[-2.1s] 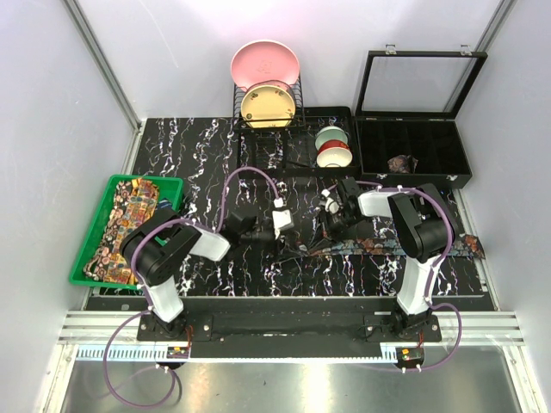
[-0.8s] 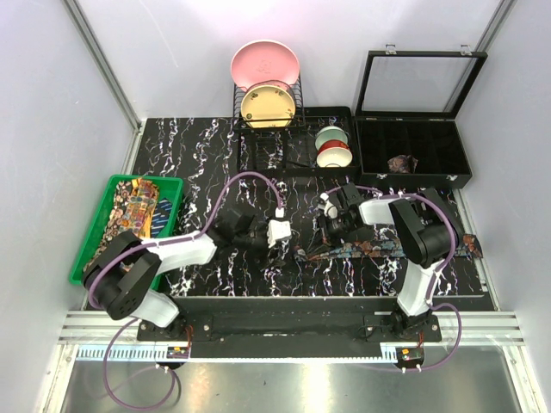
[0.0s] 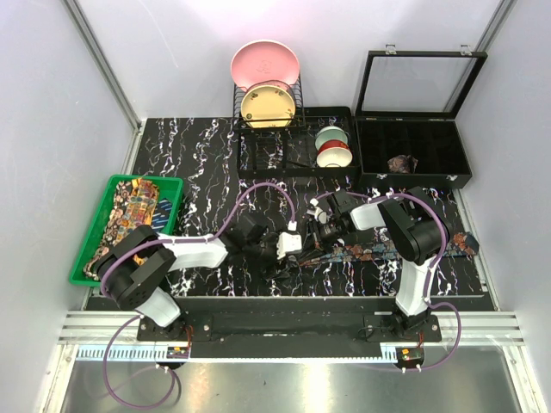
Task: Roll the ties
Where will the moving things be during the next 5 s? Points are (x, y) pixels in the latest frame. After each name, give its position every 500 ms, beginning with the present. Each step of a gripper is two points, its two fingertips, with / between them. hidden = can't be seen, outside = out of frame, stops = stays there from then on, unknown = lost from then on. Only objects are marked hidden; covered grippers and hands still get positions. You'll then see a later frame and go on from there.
left gripper: (296, 261)/(290, 274) (297, 256)/(291, 266) (301, 257)/(294, 266) (306, 257)/(300, 264) (304, 257)/(298, 264) (304, 257)/(297, 264) (303, 257)/(297, 264) (302, 257)/(295, 266) (298, 257)/(288, 269) (292, 257)/(285, 271) (298, 255)/(292, 270)
right gripper: (298, 258)/(301, 261) (299, 257)/(303, 260) (311, 247)/(320, 253) (328, 238)/(334, 249) (324, 233)/(328, 245) (314, 235)/(318, 246) (311, 236)/(315, 247) (308, 239)/(312, 249) (303, 246)/(307, 253) (301, 255)/(305, 259) (305, 255)/(308, 258)

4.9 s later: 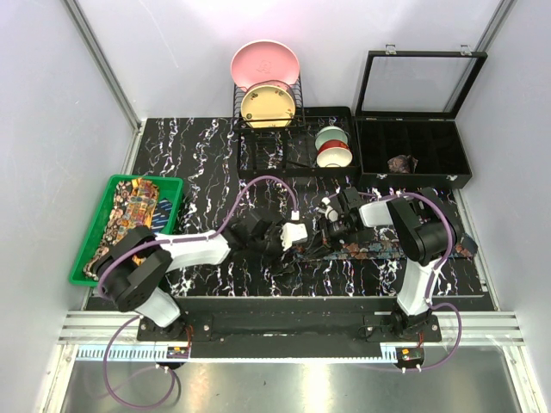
left gripper: (296, 256)/(290, 272) (302, 253)/(296, 263) (309, 250)/(304, 259) (312, 249)/(306, 256) (312, 248)/(305, 256) (311, 249)/(301, 261) (309, 252)/(298, 267) (311, 254)/(303, 270) (318, 253)/(309, 264) (316, 252)/(308, 260) (314, 251)/(307, 258)
right gripper: (305, 255)/(308, 258) (306, 255)/(309, 258) (307, 254)/(312, 257) (327, 234)/(334, 244) (318, 232)/(322, 244) (314, 237)/(318, 246) (311, 244)/(316, 251) (314, 250)/(318, 254) (318, 250)/(322, 254) (334, 233)/(340, 244) (328, 240)/(333, 246)

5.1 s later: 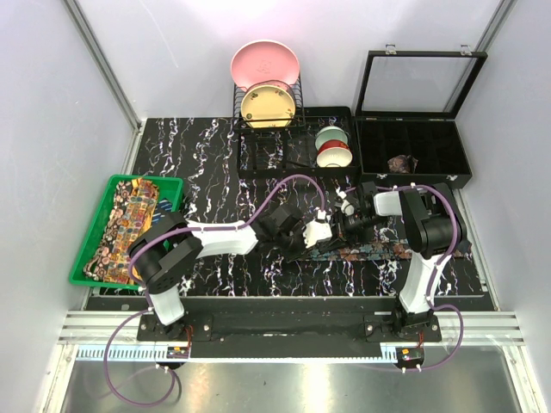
right gripper: (327, 241)/(332, 247) (327, 233)/(333, 244) (317, 234)/(323, 244) (314, 241)/(320, 248) (316, 249)/(321, 253) (317, 252)/(321, 255) (320, 249)/(325, 253) (333, 230)/(340, 241) (328, 234)/(334, 244) (325, 241)/(331, 248) (329, 248)/(334, 251)

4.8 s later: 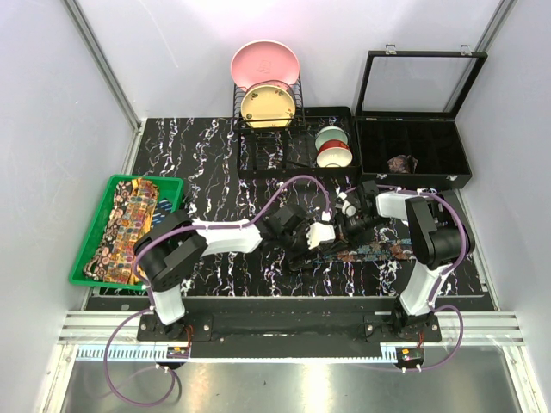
dark floral tie: (384, 250) (384, 250) (382, 249) (379, 246) (378, 245) (377, 244) stops
left gripper: (317, 251)/(308, 265) (323, 249)/(314, 264) (324, 249)/(315, 261) (321, 248)/(313, 256) (319, 247)/(312, 254) (319, 247)/(311, 254) (317, 247)/(310, 254) (317, 246)/(309, 253) (316, 246)/(308, 253) (315, 246)/(307, 254) (316, 246)/(308, 258)
right gripper: (327, 246)/(332, 250) (331, 250)/(335, 253) (330, 248)/(334, 251) (326, 243)/(330, 247) (330, 236)/(335, 243) (336, 234)/(342, 242) (332, 241)/(338, 246) (333, 233)/(339, 242) (331, 228)/(338, 239) (325, 231)/(330, 241) (325, 239)/(330, 244)

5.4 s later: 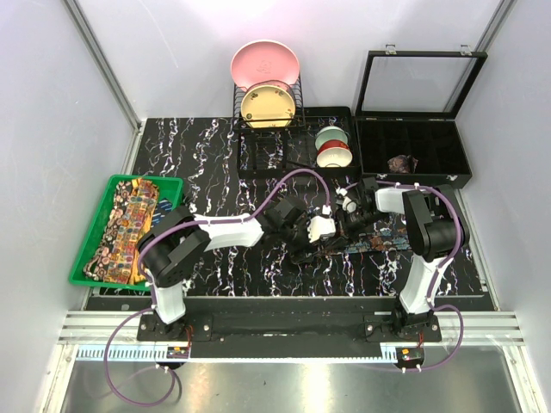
right gripper: (325, 246)/(330, 250) (332, 236)/(338, 243) (339, 226)/(345, 237) (338, 221)/(344, 233) (331, 225)/(337, 236) (327, 234)/(332, 241) (327, 244)/(331, 247) (332, 239)/(337, 245) (340, 225)/(347, 236) (338, 225)/(344, 235) (338, 236)/(344, 242)

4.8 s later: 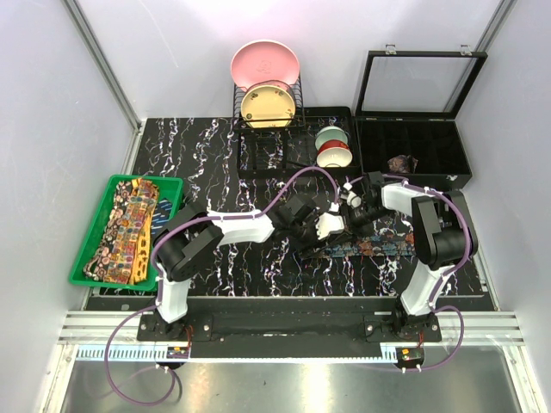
dark floral tie: (368, 246) (368, 246) (367, 246) (361, 243) (356, 240) (356, 239) (356, 239) stops
right gripper: (338, 230)/(344, 238) (337, 243)/(343, 247) (337, 245)/(341, 248) (323, 245)/(327, 249) (320, 240)/(325, 244) (327, 226)/(333, 236) (329, 223)/(336, 235) (326, 230)/(333, 239) (325, 237)/(331, 243) (327, 243)/(332, 247) (328, 245)/(332, 249)

